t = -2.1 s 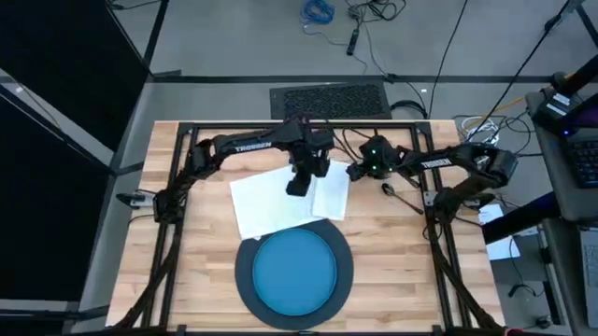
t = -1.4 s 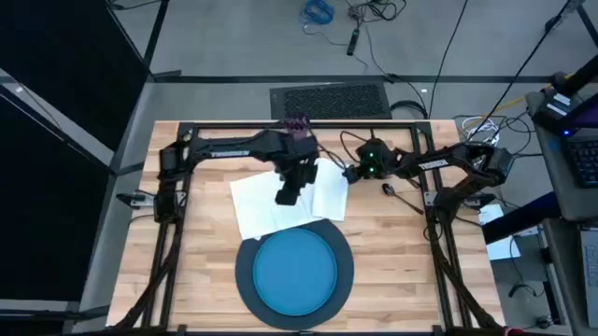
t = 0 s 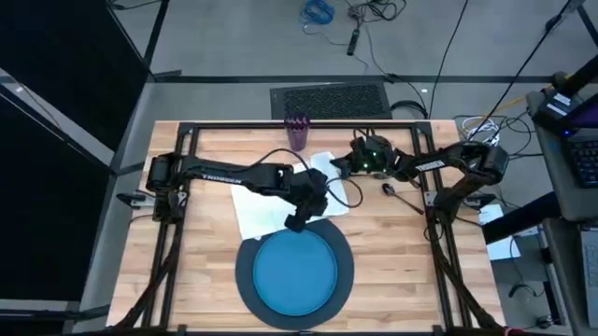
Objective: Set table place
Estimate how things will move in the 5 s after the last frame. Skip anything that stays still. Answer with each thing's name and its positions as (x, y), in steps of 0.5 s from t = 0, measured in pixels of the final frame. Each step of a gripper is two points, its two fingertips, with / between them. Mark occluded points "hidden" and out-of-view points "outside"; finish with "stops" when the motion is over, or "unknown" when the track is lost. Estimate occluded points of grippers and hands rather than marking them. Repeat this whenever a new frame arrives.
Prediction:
left gripper: (313, 207)/(324, 191) (311, 203)/(324, 189) (306, 203)/(319, 185) (313, 204)/(320, 186) (314, 203)/(320, 184) (315, 202)/(321, 184) (319, 200)/(325, 186) (322, 199)/(326, 188) (318, 201)/(323, 188) (300, 203)/(306, 186) (270, 199)/(278, 178)
right gripper: (330, 161)/(331, 164) (316, 161)/(317, 164) (315, 171)/(317, 173) (317, 175)/(319, 176) (317, 176)/(319, 178) (316, 176)/(318, 178) (317, 178)/(319, 180) (318, 178)/(320, 180) (317, 179)/(319, 181) (312, 178)/(313, 180) (301, 172)/(303, 174)

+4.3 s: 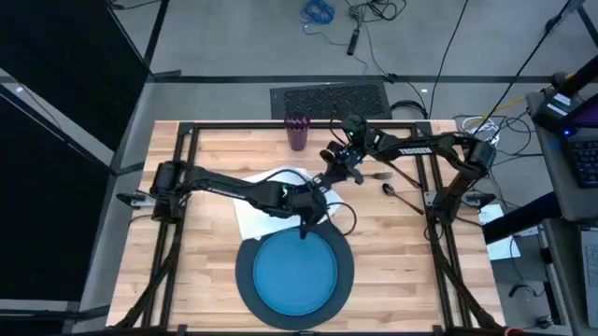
white cloth napkin: (283, 201) (281, 201) (279, 202) (269, 203) stops
left gripper: (312, 205)/(318, 189) (282, 201)/(289, 181) (251, 196)/(261, 174) (246, 201)/(254, 177) (235, 197)/(244, 175) (236, 202)/(246, 182) (241, 214)/(251, 196) (255, 236)/(264, 219) (271, 233)/(276, 214) (278, 226)/(283, 211) (277, 226)/(281, 211)
right gripper: (316, 180)/(318, 182) (305, 174)/(307, 176) (294, 168)/(296, 171) (264, 172)/(266, 175) (254, 184)/(256, 187) (264, 178)/(266, 184) (289, 173)/(289, 184) (332, 184)/(328, 200) (347, 201)/(344, 215) (353, 210)/(352, 224) (349, 212)/(348, 226)

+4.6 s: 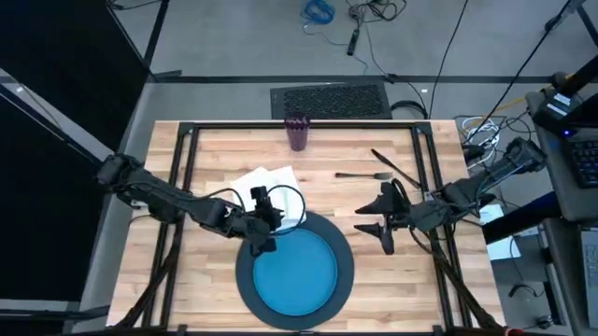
left gripper: (279, 225)/(284, 211) (276, 226)/(280, 212) (273, 227)/(277, 212) (271, 228)/(274, 213) (271, 231)/(274, 217) (271, 230)/(273, 217) (269, 228)/(270, 220) (265, 229)/(266, 223) (262, 231)/(263, 226) stops
right gripper: (354, 212)/(353, 226) (347, 213)/(346, 227) (340, 213)/(339, 227) (335, 214)/(334, 228) stops

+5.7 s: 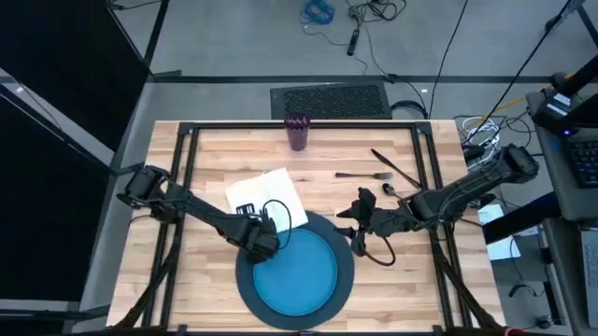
left gripper: (263, 235)/(264, 229) (263, 235)/(265, 222) (252, 213)/(261, 198) (239, 191)/(251, 175) (225, 187)/(235, 171) (226, 188)/(235, 172) (228, 191)/(237, 175) (229, 191)/(238, 176) (230, 189)/(235, 181) stops

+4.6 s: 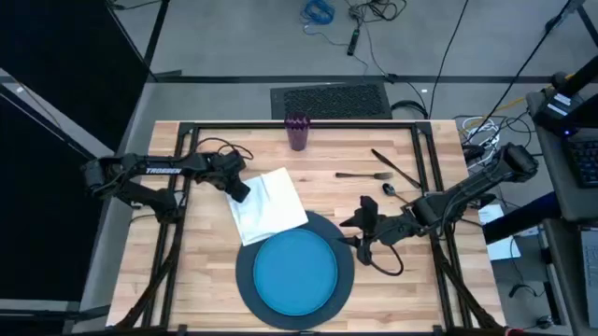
white cloth napkin: (266, 205) (266, 205) (266, 205) (265, 205) (263, 206) (262, 206) (257, 206) stops
left gripper: (231, 187)/(234, 184) (230, 187)/(232, 185) (229, 188)/(231, 185) (227, 189)/(230, 186) (225, 191)/(228, 188) (224, 192)/(226, 189) (220, 195)/(222, 192) (216, 197)/(219, 194) (215, 198)/(220, 193) (212, 199)/(225, 189) (217, 194)/(235, 180)

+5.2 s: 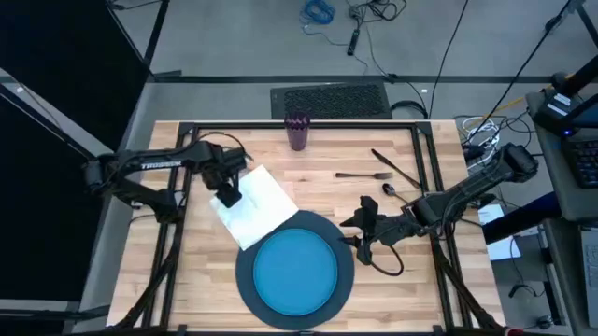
left gripper: (221, 190)/(240, 175) (266, 175)/(263, 166) (268, 169)/(265, 160) (252, 166)/(248, 157) (249, 168)/(254, 153) (245, 171)/(257, 156) (247, 172)/(259, 157) (249, 172)/(260, 158) (251, 171)/(260, 161) stops
right gripper: (339, 224)/(338, 239) (327, 216)/(333, 233) (293, 190)/(305, 207) (279, 192)/(292, 205) (288, 203)/(303, 214) (290, 205)/(305, 216) (290, 206)/(305, 216) (290, 207)/(305, 216) (291, 209)/(300, 215) stops

